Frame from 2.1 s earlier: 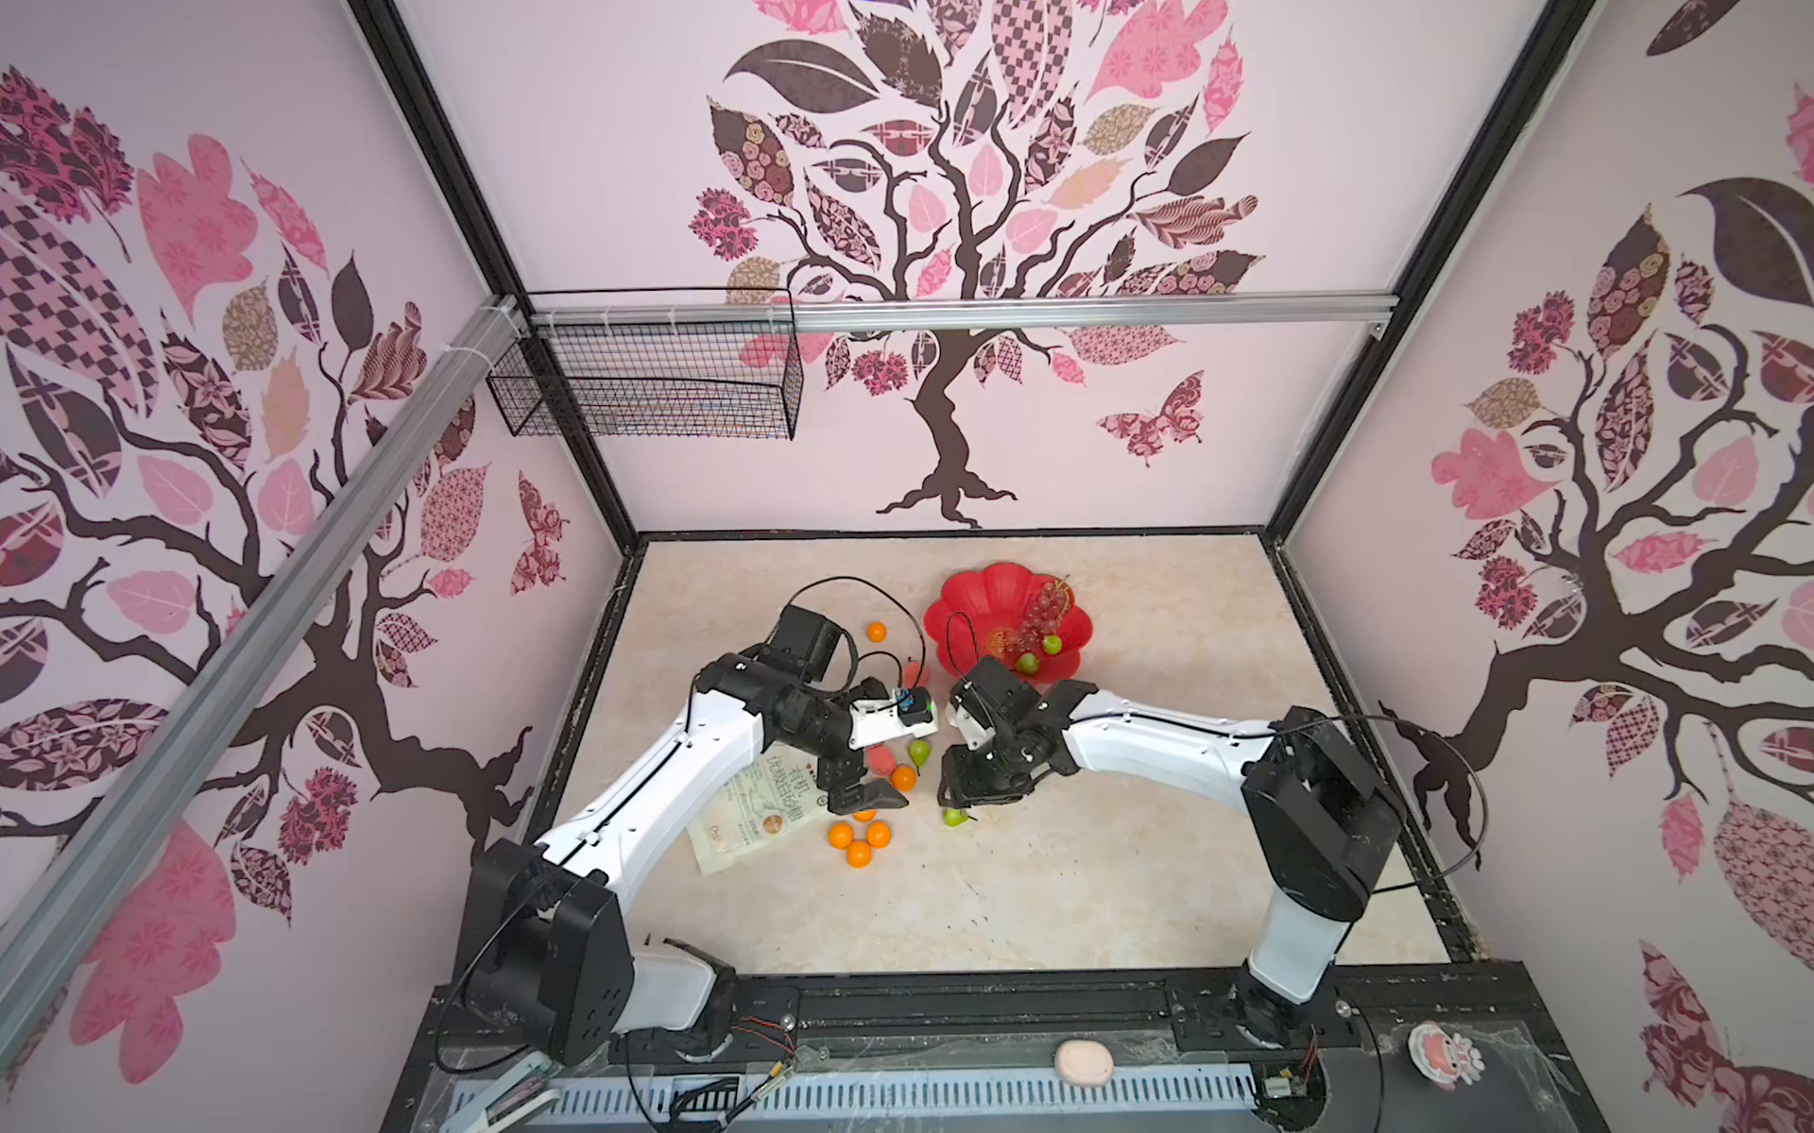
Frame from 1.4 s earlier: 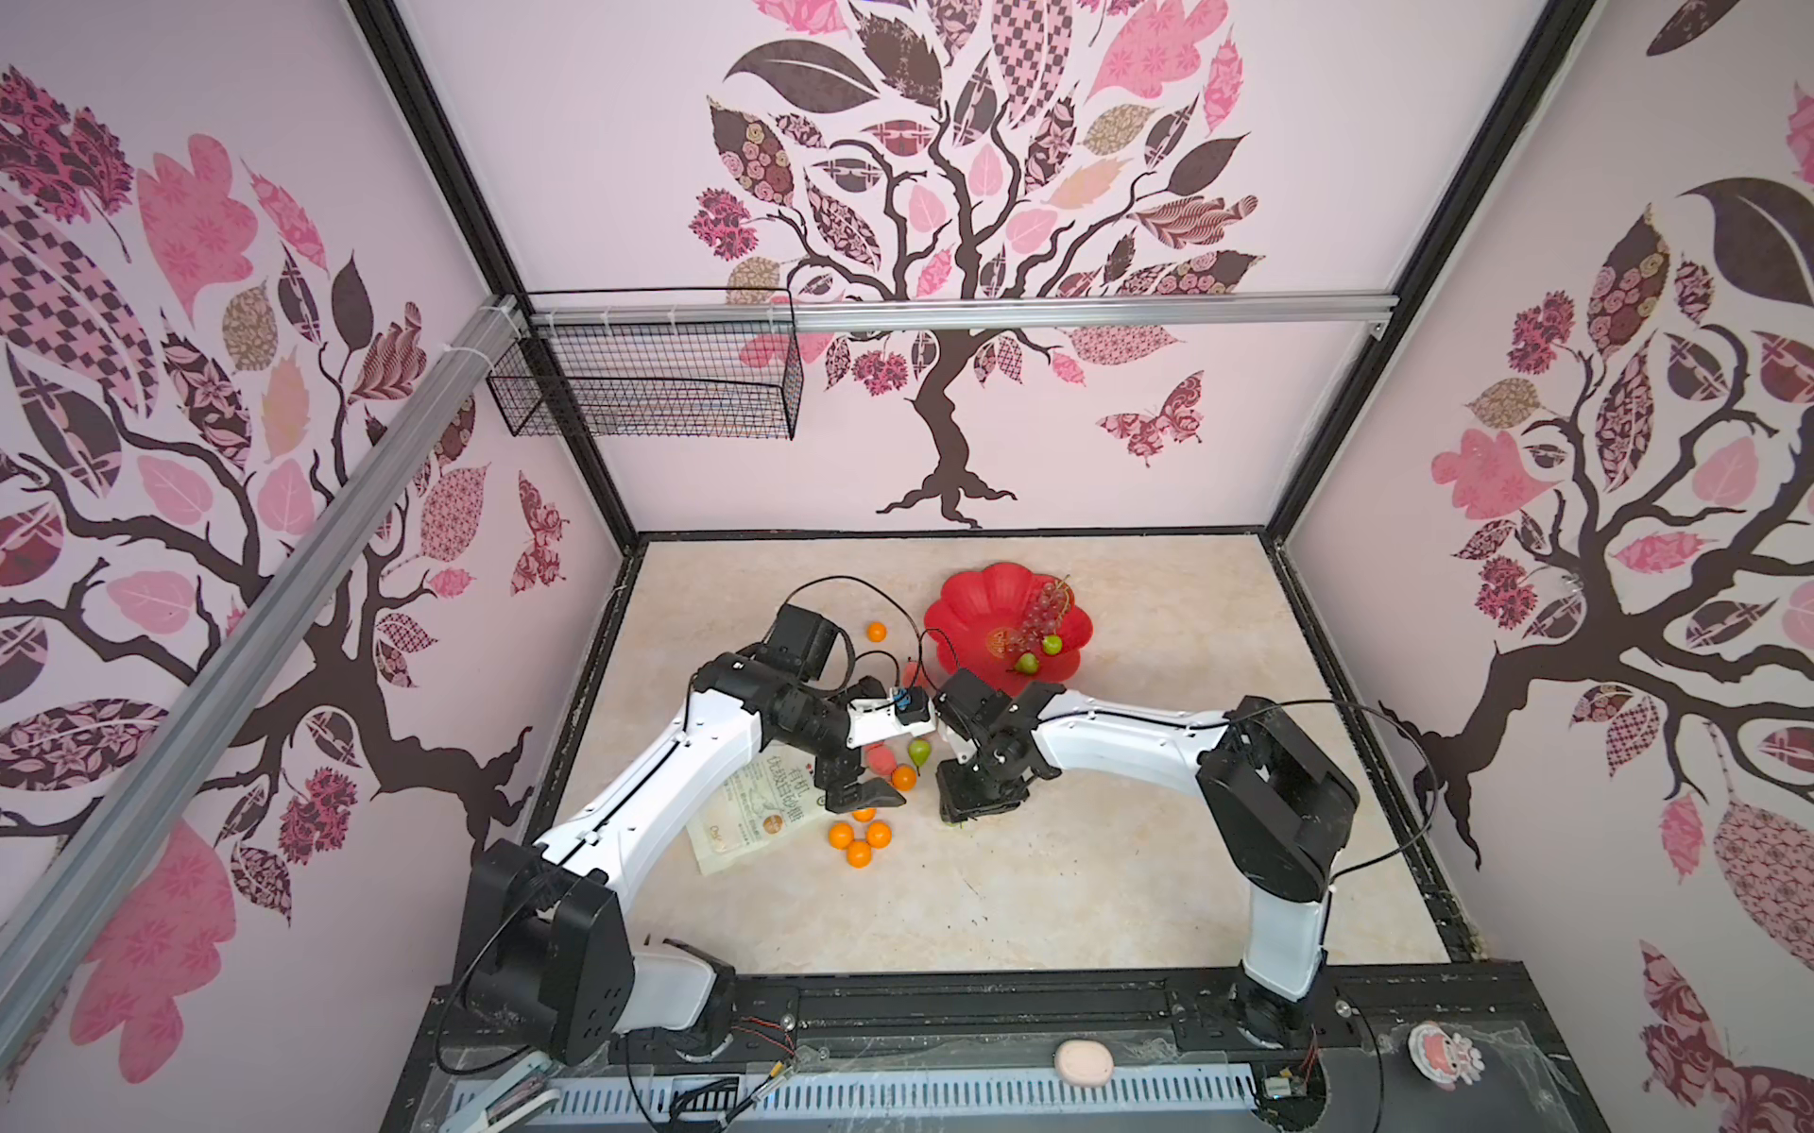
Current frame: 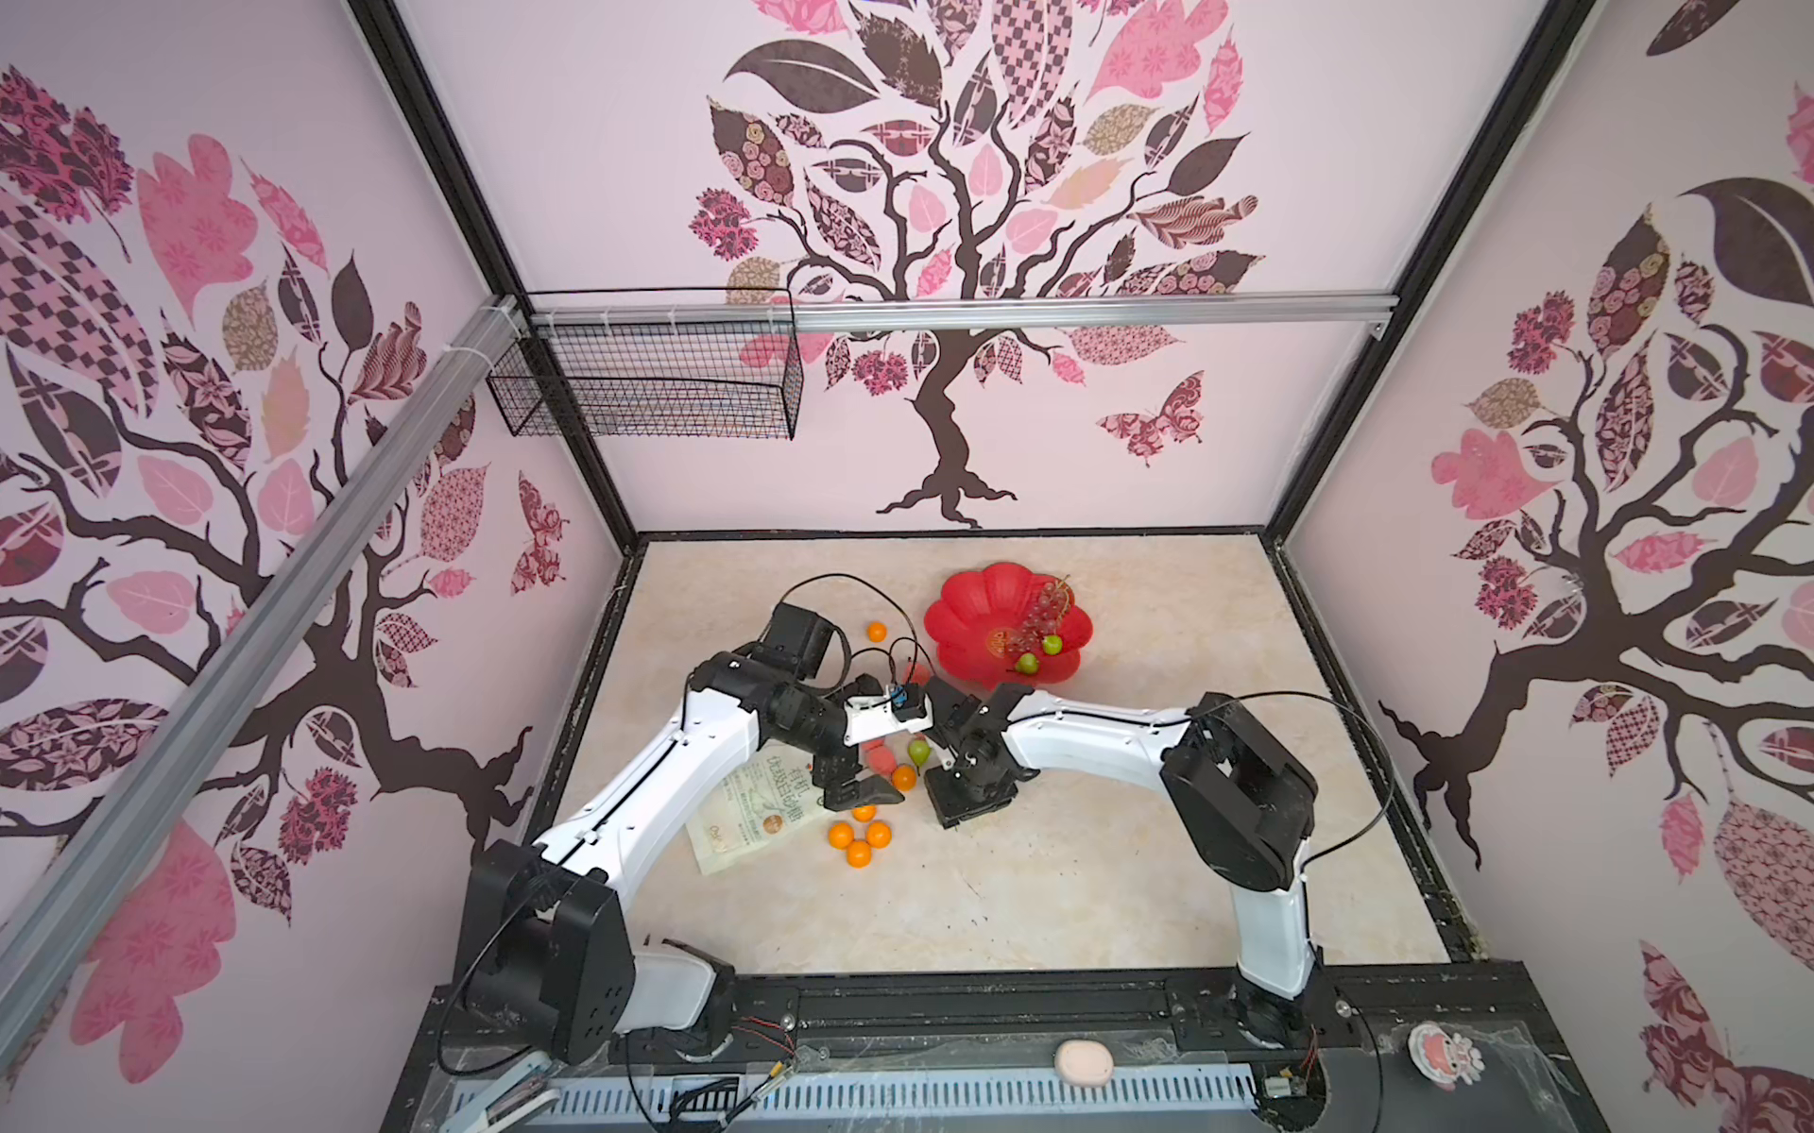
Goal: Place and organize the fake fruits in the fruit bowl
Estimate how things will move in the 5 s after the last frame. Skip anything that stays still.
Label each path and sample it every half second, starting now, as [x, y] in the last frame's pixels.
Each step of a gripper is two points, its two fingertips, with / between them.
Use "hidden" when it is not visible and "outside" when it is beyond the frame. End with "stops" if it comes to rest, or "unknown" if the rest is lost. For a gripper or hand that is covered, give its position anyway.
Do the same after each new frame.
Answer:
robot's left gripper: [896, 725]/[899, 799] [897, 725]/[900, 799] [897, 725]/[900, 799] [898, 724]/[901, 798] [912, 686]/[921, 761] [927, 628]/[960, 684] [936, 611]/[988, 649] [936, 629]/[991, 660] [935, 631]/[990, 664] [951, 642]/[992, 692] [911, 638]/[937, 701]
robot's right gripper: [941, 820]/[971, 809] [941, 811]/[971, 800] [946, 802]/[972, 791] [949, 801]/[971, 791] [962, 764]/[985, 758] [1018, 678]/[1041, 679] [1046, 619]/[1068, 623] [1053, 610]/[1075, 613] [1055, 617]/[1079, 620] [1065, 615]/[1094, 618] [986, 663]/[1016, 663]

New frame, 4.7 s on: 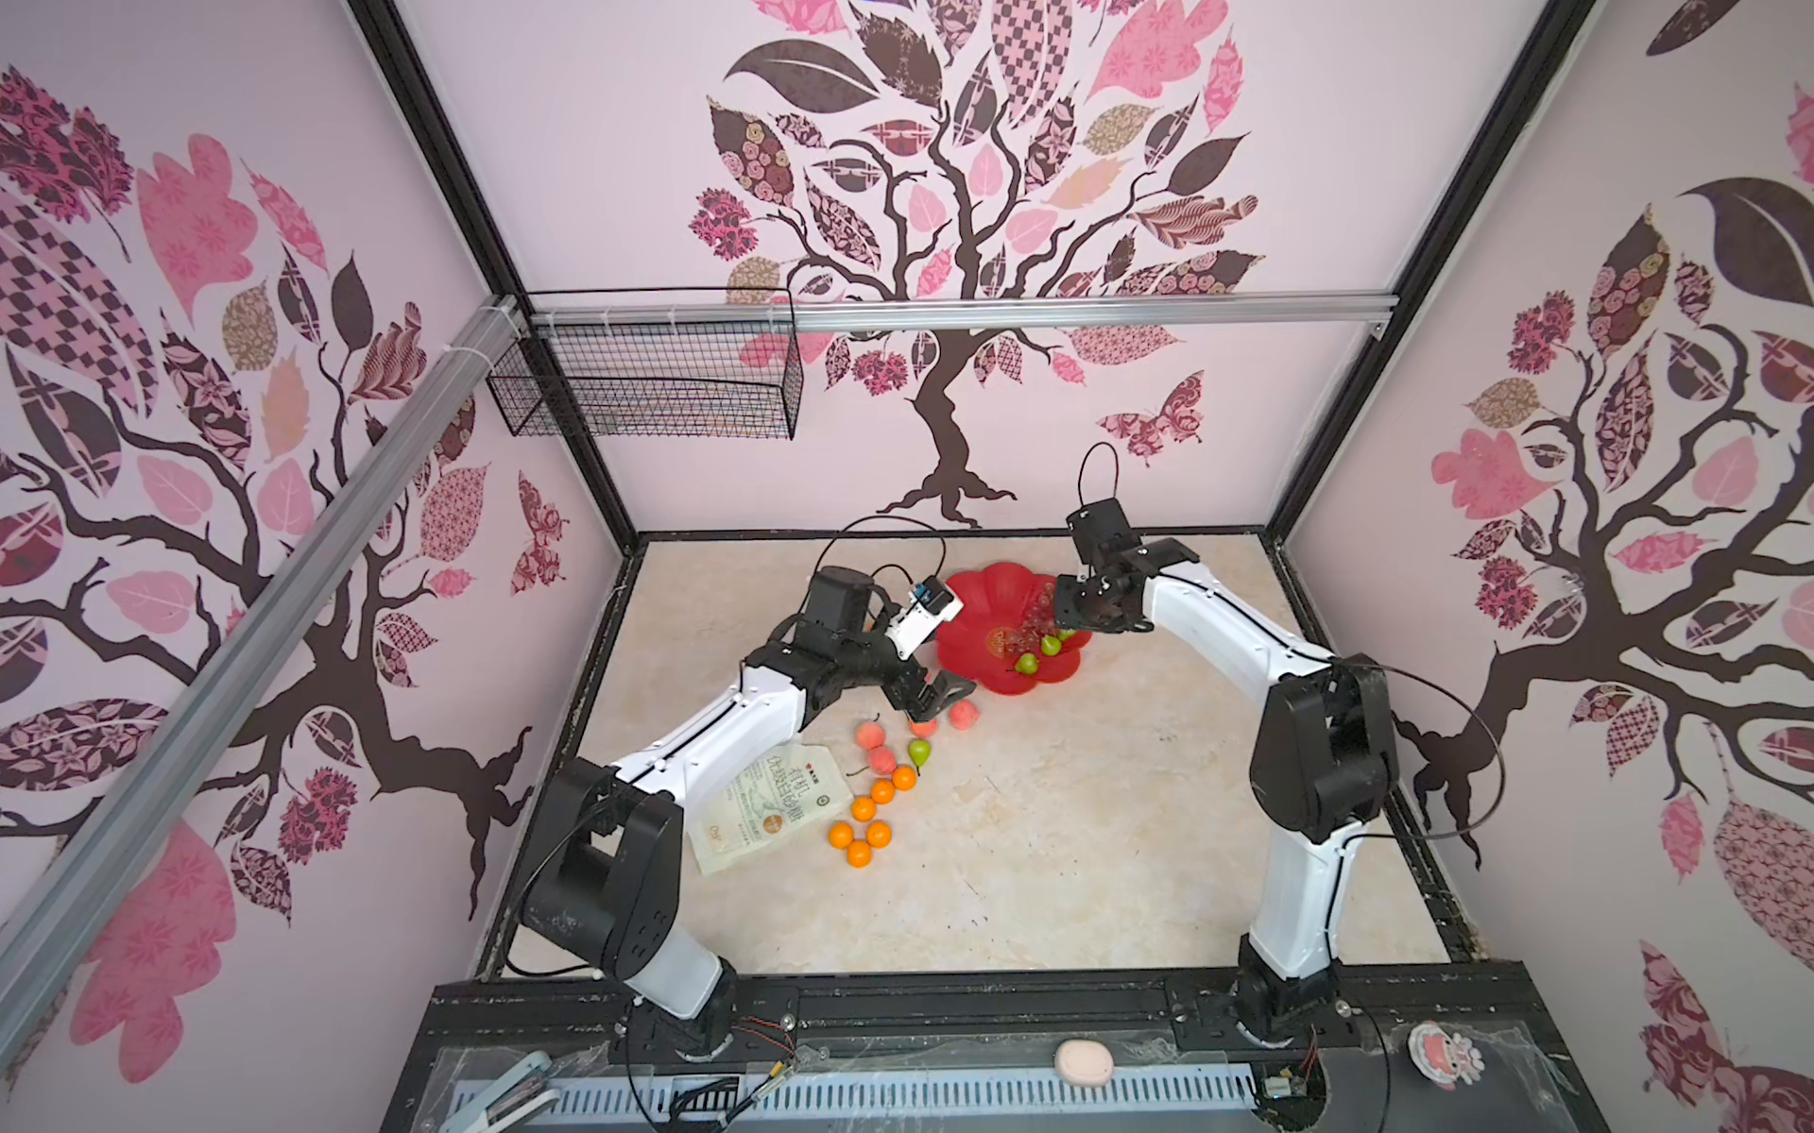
green fake pear: [918, 751] [918, 751] hidden hidden hidden hidden hidden hidden [986, 748] [1052, 700] hidden
robot's left gripper: [935, 636]/[972, 687] [894, 640]/[917, 705] [860, 651]/[882, 712] [852, 653]/[874, 714] [846, 657]/[870, 716] [847, 658]/[870, 716] [847, 658]/[871, 715] [849, 654]/[873, 711] [889, 647]/[911, 708] [951, 638]/[983, 696] [944, 635]/[992, 672]
robot's right gripper: [1056, 616]/[1085, 618] [954, 684]/[984, 684] [915, 721]/[946, 725] [908, 748]/[938, 751] [903, 749]/[933, 753] [902, 751]/[932, 755] [907, 751]/[931, 754] [914, 755]/[934, 758] [973, 740]/[991, 745] [1057, 684]/[1074, 693] [1048, 642]/[1065, 649]

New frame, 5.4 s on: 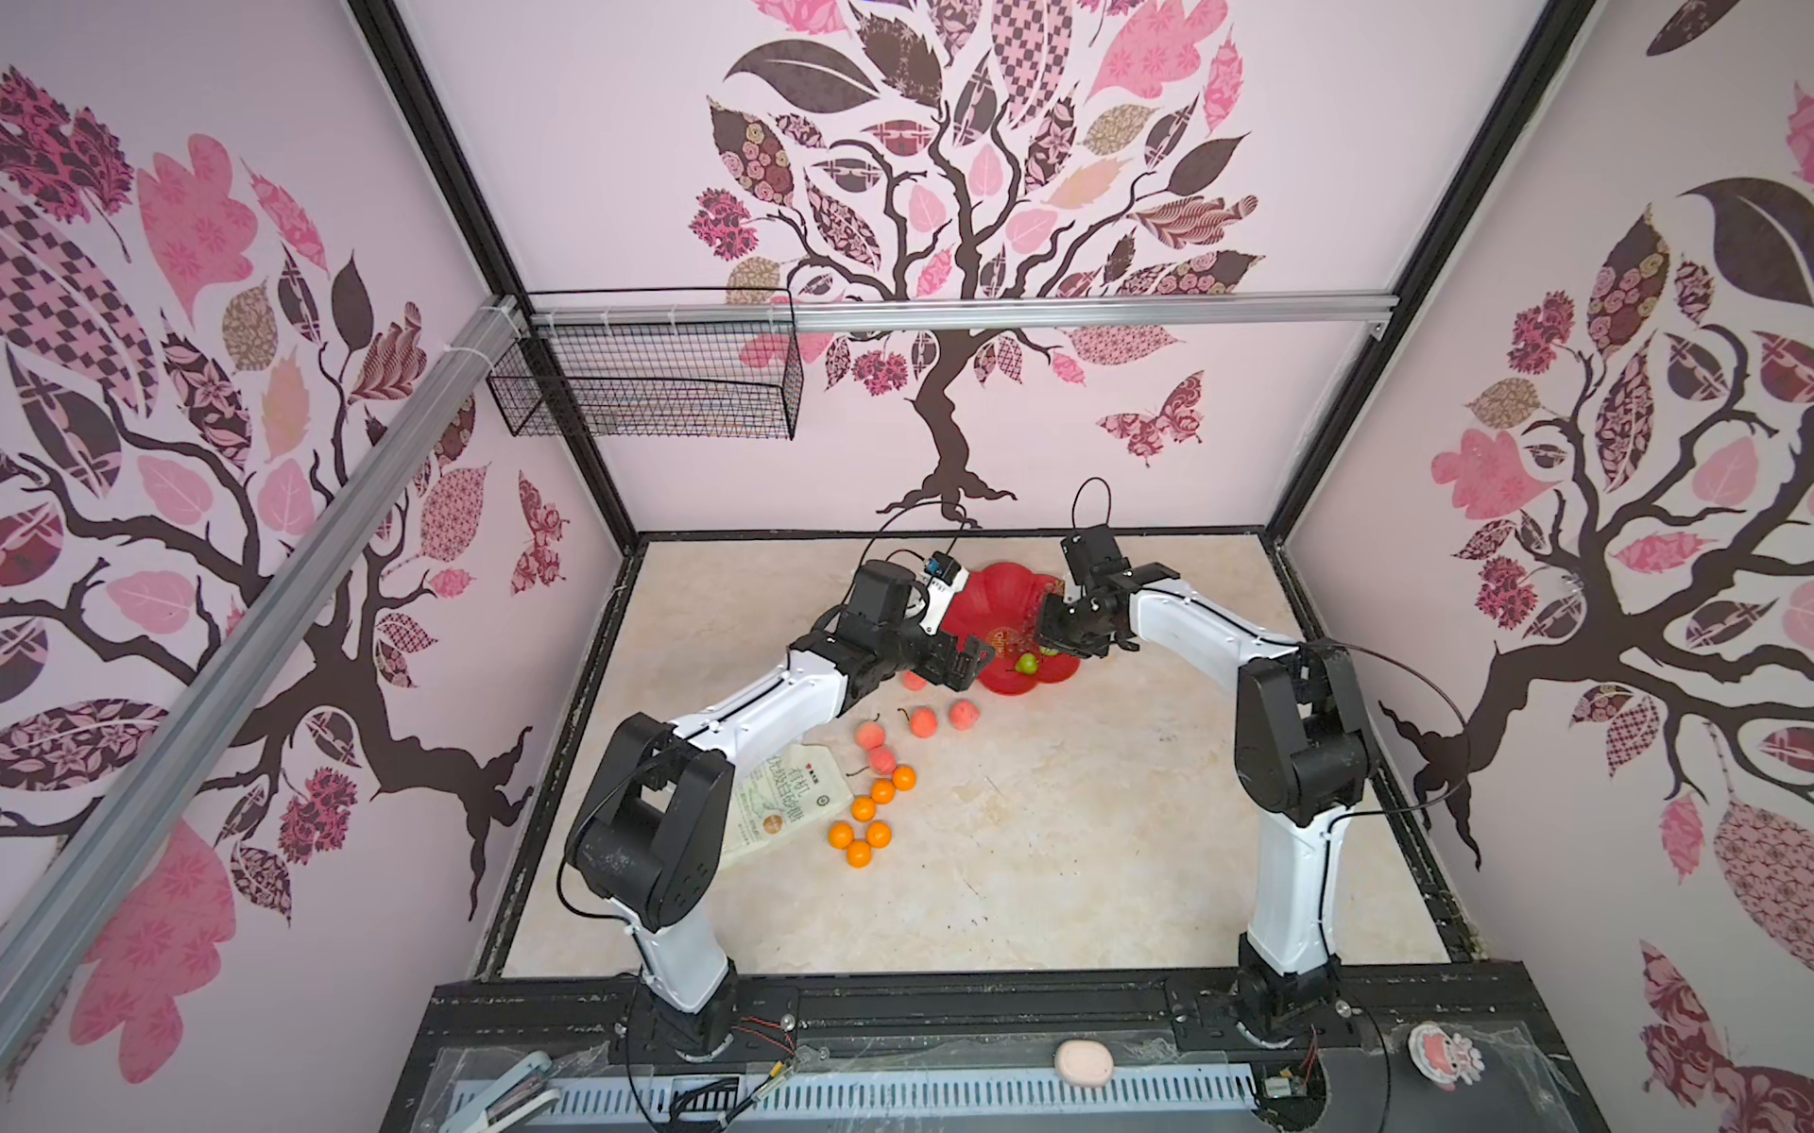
robot's left gripper: [937, 625]/[991, 652] [936, 628]/[990, 654] [936, 631]/[990, 656] [898, 594]/[951, 600] [863, 597]/[913, 597] [844, 601]/[893, 602] [815, 593]/[861, 591] [823, 589]/[866, 587] [824, 588]/[866, 586] [823, 585]/[866, 584] [823, 559]/[866, 568]
robot's right gripper: [1037, 638]/[1054, 643] [1037, 647]/[1055, 652] [1039, 649]/[1062, 656] [1041, 634]/[1068, 642] [973, 676]/[1001, 675] [914, 710]/[941, 699] [905, 717]/[933, 704] [909, 726]/[937, 713] [912, 732]/[938, 720] [912, 734]/[936, 723] [935, 756]/[959, 746]

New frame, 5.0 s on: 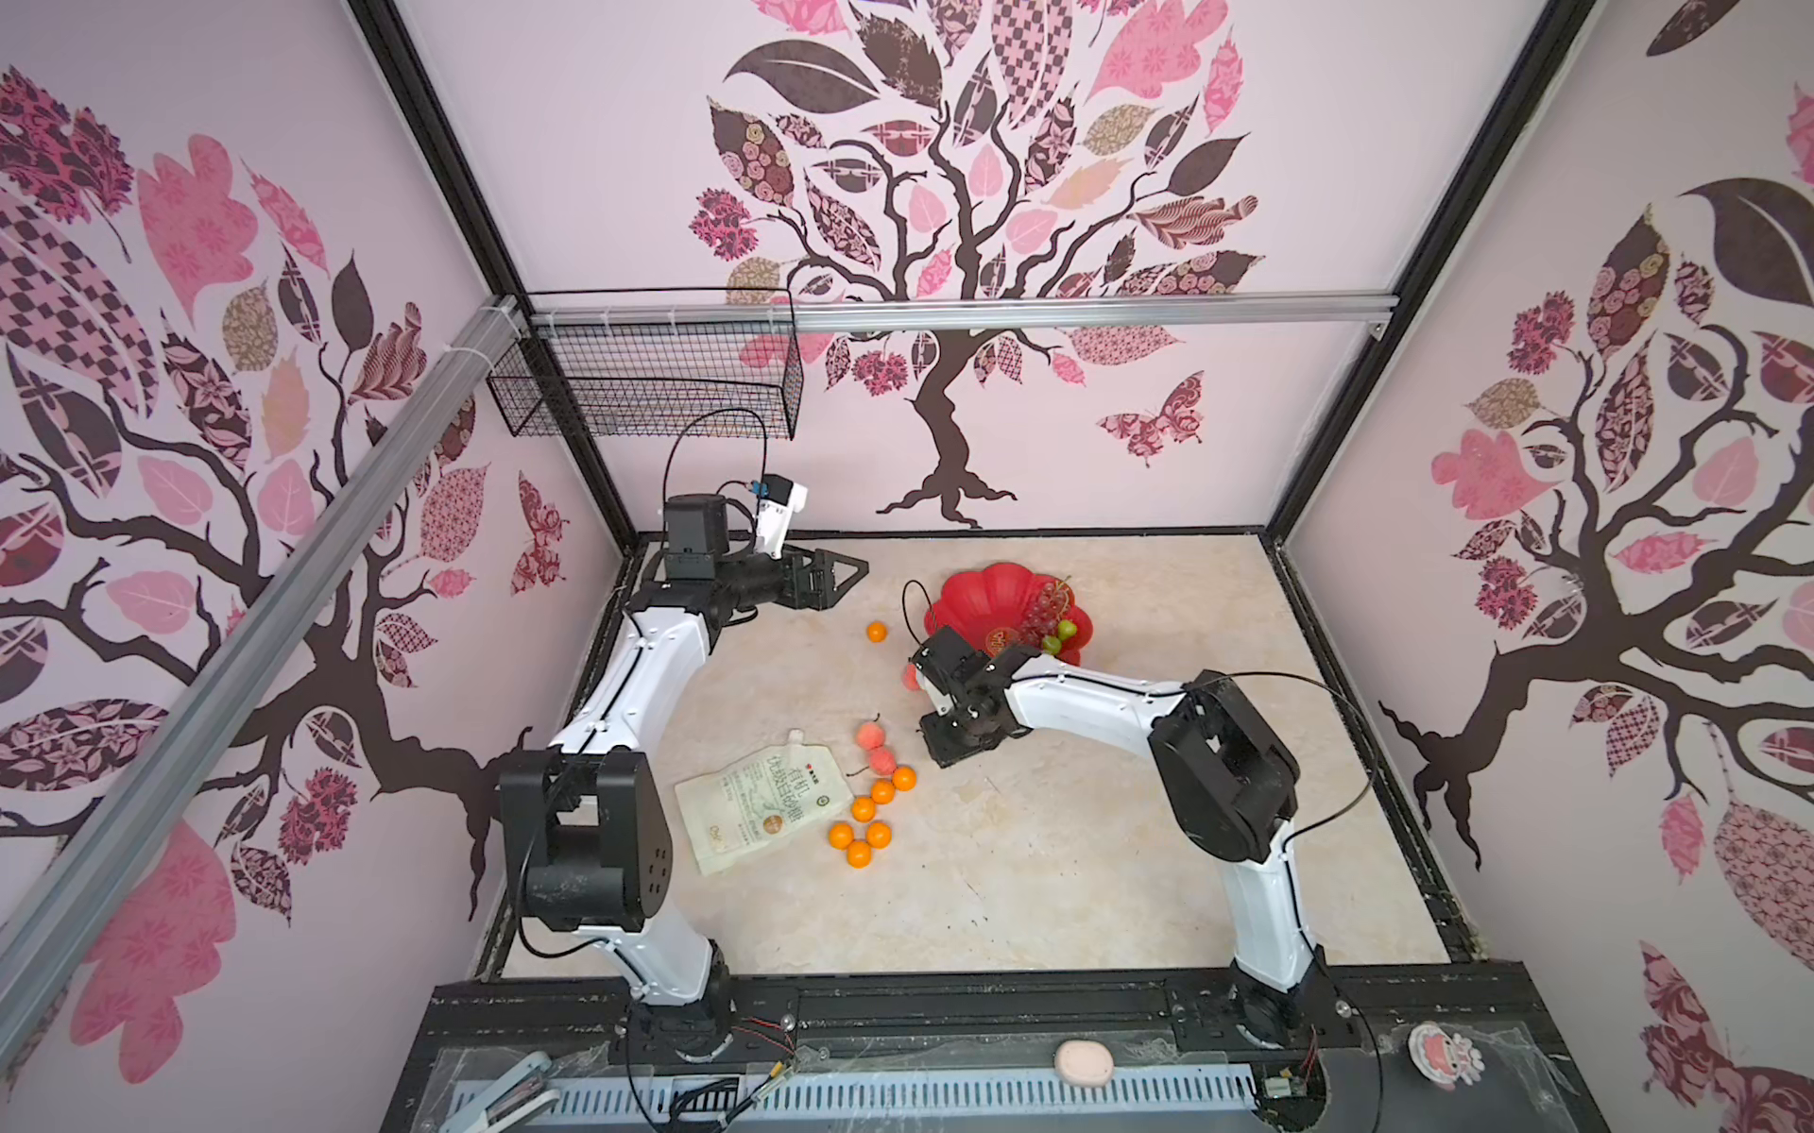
robot's left gripper: [822, 558]/[865, 566] [893, 580]/[935, 592] [889, 604]/[941, 601] [896, 615]/[951, 613] [900, 627]/[956, 627] [898, 630]/[954, 631] [905, 633]/[960, 636] [900, 627]/[952, 629] [844, 603]/[895, 598] [815, 594]/[862, 584] [815, 590]/[853, 573]
robot's right gripper: [933, 754]/[956, 745] [967, 712]/[990, 709] [995, 645]/[1017, 649] [980, 616]/[1001, 619] [983, 614]/[1005, 614] [992, 615]/[1017, 611] [992, 619]/[1019, 615] [991, 610]/[1020, 606] [933, 609]/[964, 602] [886, 645]/[916, 637] [893, 670]/[924, 659]

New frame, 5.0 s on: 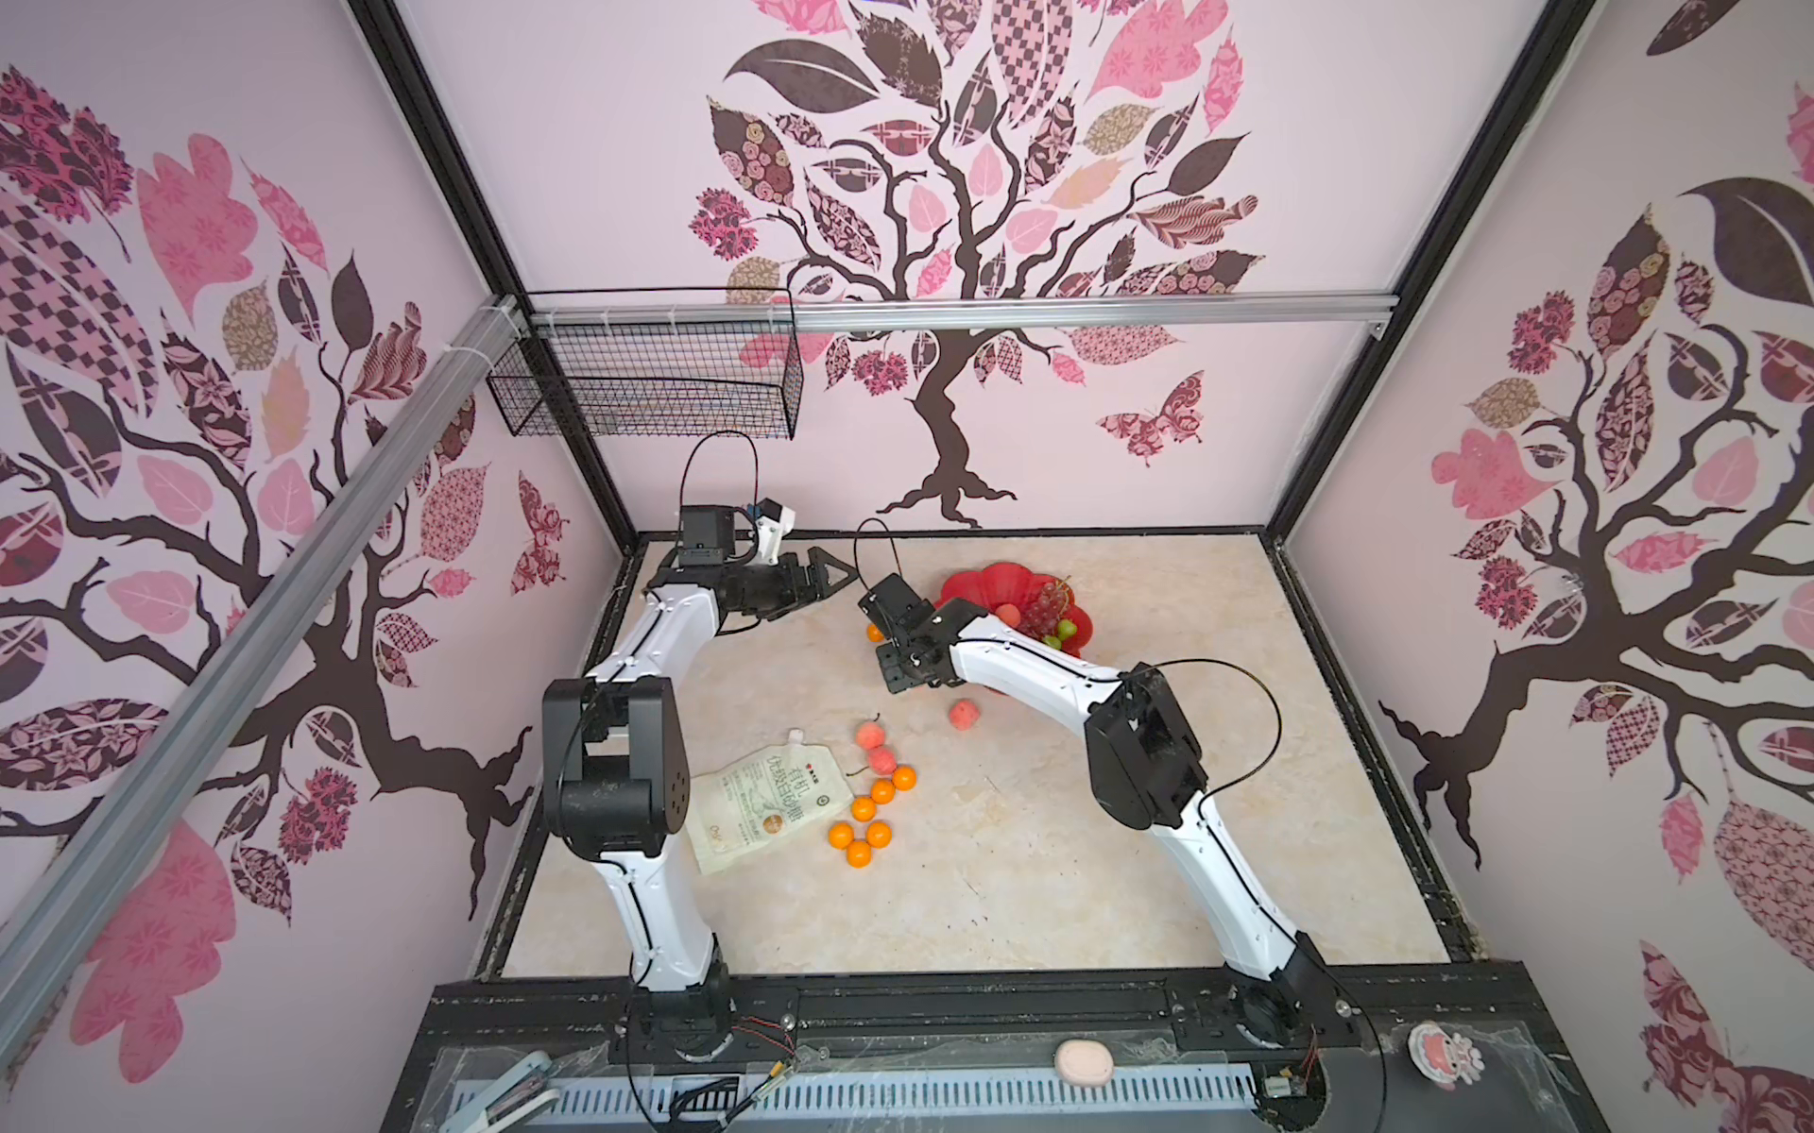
robot's left gripper: [815, 590]/[853, 573] [820, 586]/[857, 567] [825, 580]/[858, 561] [825, 580]/[858, 561] [824, 579]/[858, 561] [820, 575]/[856, 558] [845, 576]/[888, 557] [905, 599]/[952, 583] [919, 611]/[979, 603] [926, 617]/[991, 616] [956, 635]/[1017, 640]
robot's right gripper: [893, 670]/[924, 659] [897, 678]/[928, 665] [895, 675]/[926, 662] [899, 675]/[924, 664] [905, 669]/[929, 660] [895, 631]/[922, 625] [952, 626]/[978, 624] [1006, 607]/[1031, 608] [1014, 556]/[1039, 560] [1012, 580]/[1037, 583] [1012, 587]/[1038, 589]

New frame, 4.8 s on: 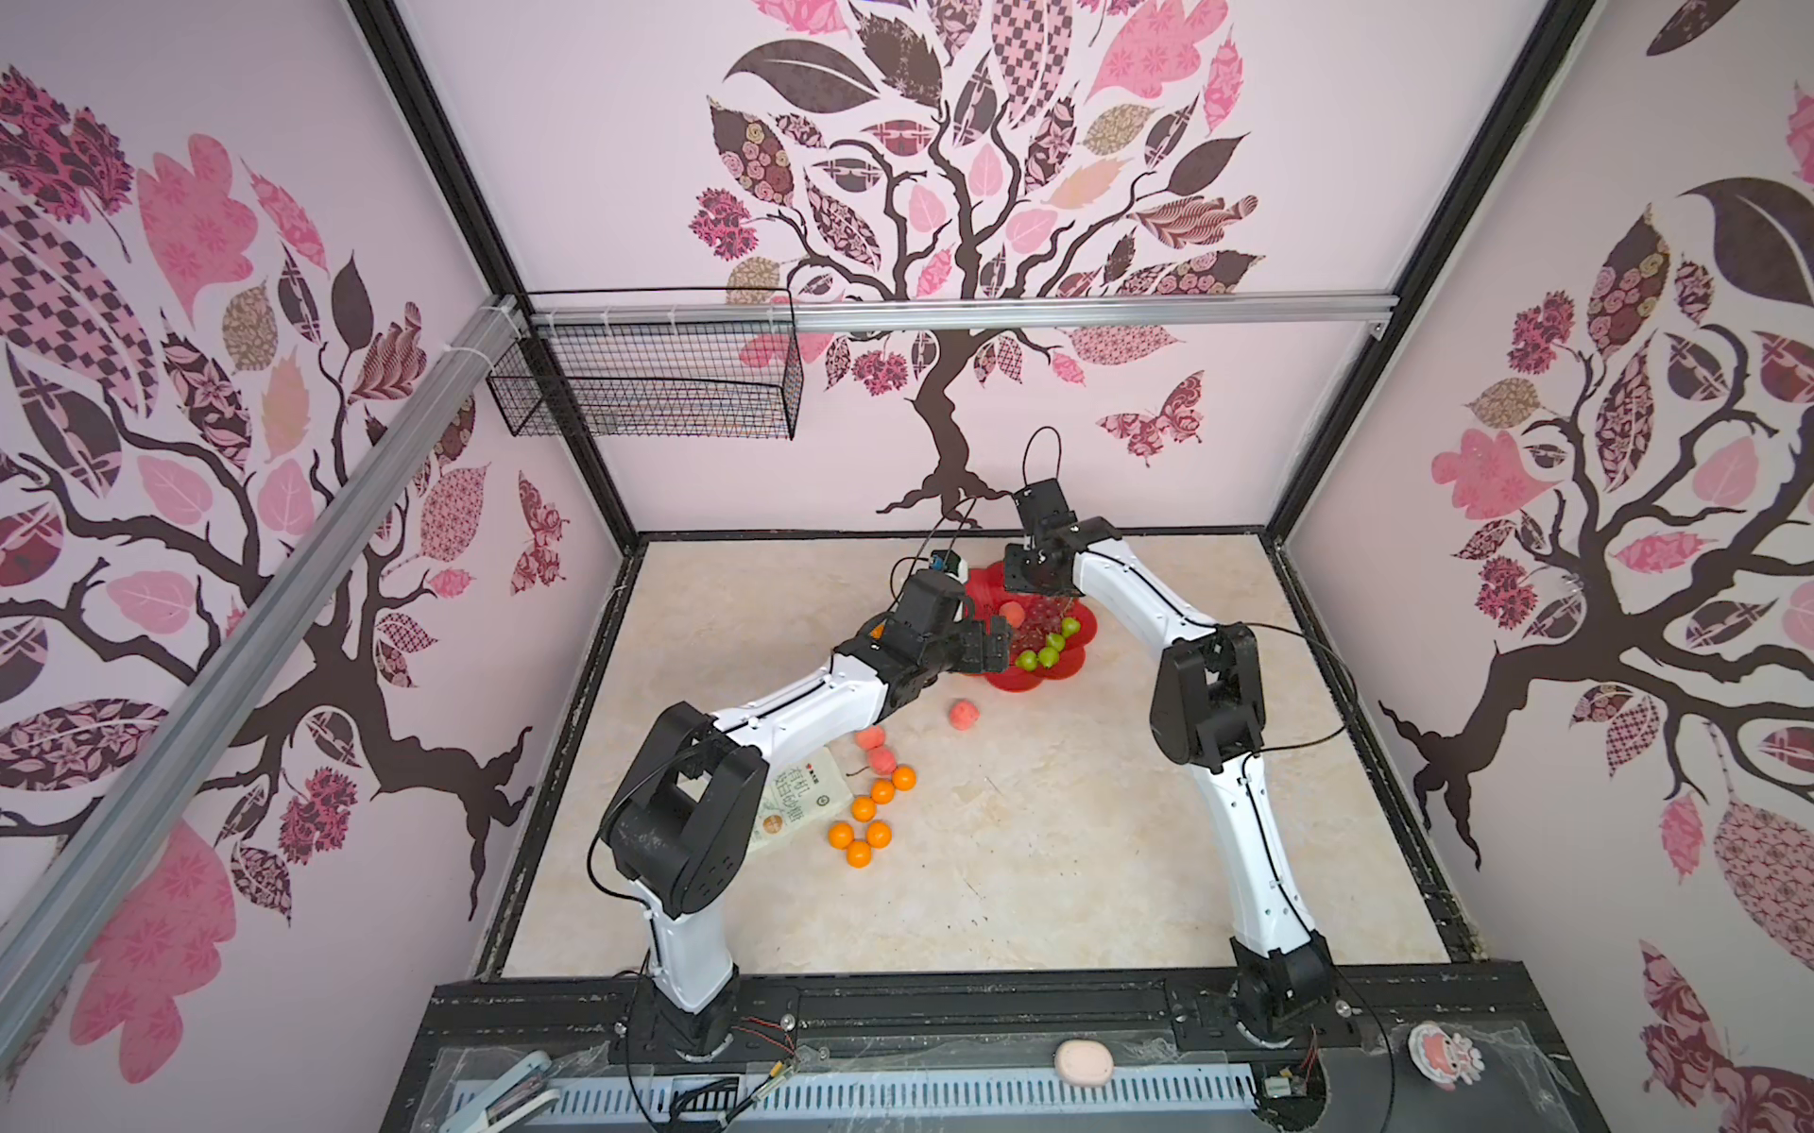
robot's left gripper: [945, 630]/[1008, 632] [963, 628]/[1024, 636] [964, 615]/[1021, 633] [948, 621]/[988, 649] [895, 609]/[937, 644] [866, 599]/[909, 640] [869, 612]/[907, 650] stops
robot's right gripper: [1012, 576]/[1037, 578] [1011, 585]/[1040, 588] [1010, 574]/[1041, 576] [987, 585]/[1021, 585] [964, 657]/[998, 654] [948, 691]/[984, 689] [947, 706]/[982, 704] stops

